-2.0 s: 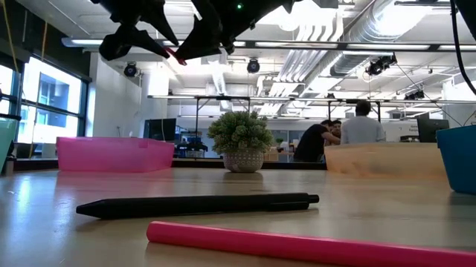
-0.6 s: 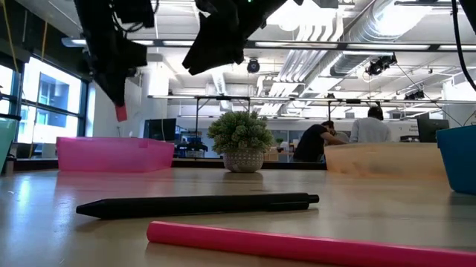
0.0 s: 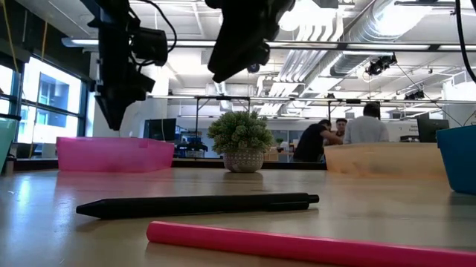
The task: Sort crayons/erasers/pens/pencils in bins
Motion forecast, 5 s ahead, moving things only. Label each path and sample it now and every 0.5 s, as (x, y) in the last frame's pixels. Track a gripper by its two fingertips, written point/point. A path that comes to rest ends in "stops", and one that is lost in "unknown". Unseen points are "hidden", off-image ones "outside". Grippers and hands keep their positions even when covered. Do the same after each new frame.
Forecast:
black pen: (198, 205) (198, 205) (198, 205) (198, 205) (198, 205) (198, 205) (201, 186) (203, 166) (212, 137) (236, 92) (280, 54)
robot's left gripper: (113, 125)/(116, 127) (123, 115)/(129, 116) (137, 81)/(142, 74) (139, 44)/(143, 29) (112, 2)/outside (88, 2)/outside (55, 47)/(58, 33) (51, 51)/(54, 38) (69, 52)/(69, 41) (102, 45)/(100, 36) (118, 42)/(117, 35)
robot's right gripper: (211, 74)/(216, 83) (246, 67)/(245, 82) (290, 75)/(278, 94) (302, 106)/(281, 117) (309, 191)/(287, 187) (300, 217)/(288, 211) (296, 216)/(294, 215) (295, 196)/(294, 195) (275, 146)/(275, 146) (265, 100)/(266, 100) (297, 57)/(298, 57)

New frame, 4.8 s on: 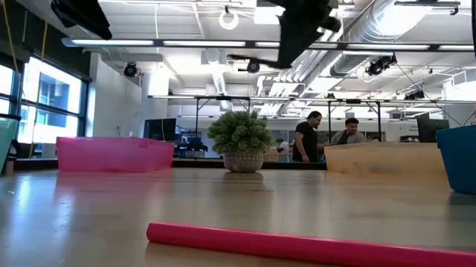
black pen: (259, 62) (322, 39) (342, 77) (362, 116) (370, 136) hidden hidden hidden hidden hidden hidden
robot's left gripper: (114, 41)/(112, 33) (143, 29)/(144, 19) outside (211, 24)/(208, 9) (227, 30)/(222, 11) (218, 76)/(213, 63) (237, 75)/(234, 59) (208, 122)/(198, 114) (239, 144)/(231, 140) (246, 212)/(236, 226) (235, 256)/outside
robot's right gripper: (281, 68)/(282, 68) (339, 41)/(339, 41) (382, 75)/(383, 75) (385, 123)/(386, 123) (388, 143)/(389, 143) (384, 147)/(390, 145) (351, 104)/(357, 103) (330, 71)/(337, 72) (332, 68)/(339, 70) (334, 68)/(341, 70) (337, 69)/(344, 70)

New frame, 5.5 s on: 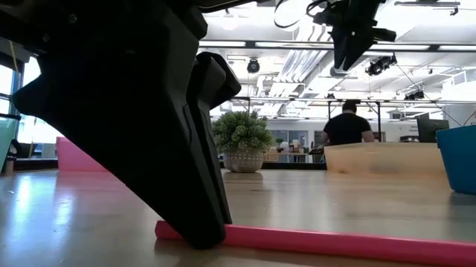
pink colored pencil: (324, 243) (285, 230) (257, 228) (257, 228) (259, 226) (263, 223) (266, 220) (232, 220) (186, 224) stops
robot's left gripper: outside (191, 223)/(190, 223) (147, 215)/(147, 215) (237, 147)/(236, 143) (235, 195)/(232, 200) (212, 234)/(209, 246) (204, 244)/(203, 244) (165, 190)/(165, 190) (147, 151)/(146, 151) (208, 144)/(199, 134) (199, 218)/(192, 228)

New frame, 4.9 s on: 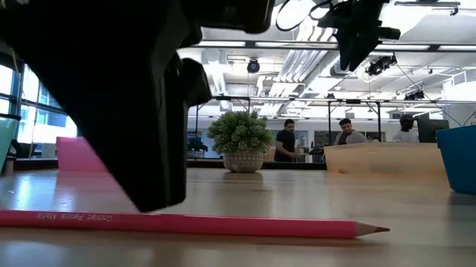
pink colored pencil: (186, 224) (186, 223) (195, 220) (104, 83) (74, 193) (68, 222) stops
robot's left gripper: (205, 203)/(198, 211) (192, 250)/(187, 263) (187, 254)/(187, 254) (110, 121)/(109, 121) outside (21, 79)/(14, 71) outside outside outside (155, 54)/(154, 43) (177, 128)/(177, 116)
robot's right gripper: (345, 71)/(351, 71) (345, 71)/(351, 71) (345, 71)/(352, 71) (346, 71)/(353, 71) (346, 71)/(353, 71) (334, 62)/(341, 64) (335, 43)/(342, 47) (346, 41)/(354, 46) (357, 46)/(365, 49) stops

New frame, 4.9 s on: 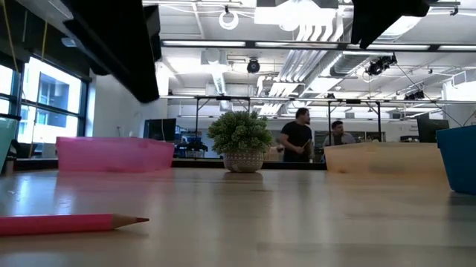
pink colored pencil: (68, 224) (68, 224) (68, 224) (68, 223) (68, 223) (68, 222) (66, 210) (68, 198) (71, 164) (73, 140) (75, 140)
robot's left gripper: (176, 112)/(175, 99) (176, 173)/(175, 170) (178, 192)/(177, 193) (162, 243)/(159, 254) (155, 255)/(155, 258) (151, 254)/(151, 255) (163, 217)/(163, 217) (168, 198)/(168, 198) (171, 141)/(171, 141) stops
robot's right gripper: (355, 46)/(362, 49) (355, 46)/(362, 49) (355, 46)/(362, 49) (355, 46)/(362, 49) (353, 46)/(361, 49) (353, 46)/(361, 49) (354, 46)/(361, 49) (354, 46)/(361, 49) (354, 46)/(361, 49) (357, 26)/(361, 34) outside/(358, 4)

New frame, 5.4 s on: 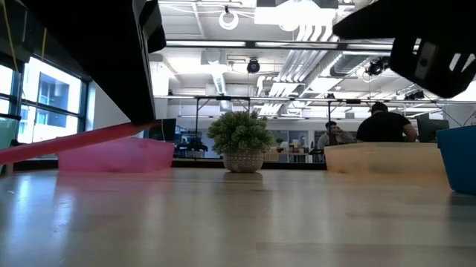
pink colored pencil: (76, 140) (87, 144) (98, 148) (105, 151) (115, 152) (123, 152) (127, 155) (133, 163) (136, 177) (135, 192) (133, 207)
robot's left gripper: (175, 139)/(175, 139) (183, 138)/(183, 138) (201, 138)/(201, 138) (224, 134)/(224, 134) (240, 131)/(240, 131) (255, 125)/(255, 125) (268, 122)/(268, 122) (269, 124)/(269, 124) (272, 124)/(272, 124) (224, 133)/(224, 133) (128, 95)/(128, 95)
robot's right gripper: outside/(339, 34) (278, 44)/(281, 80) (246, 137)/(256, 155) (209, 141)/(232, 167) (195, 125)/(220, 157) (195, 121)/(220, 155) (215, 113)/(239, 148) (226, 116)/(244, 142) (230, 114)/(248, 141) (216, 127)/(235, 158) (258, 73)/(262, 102)

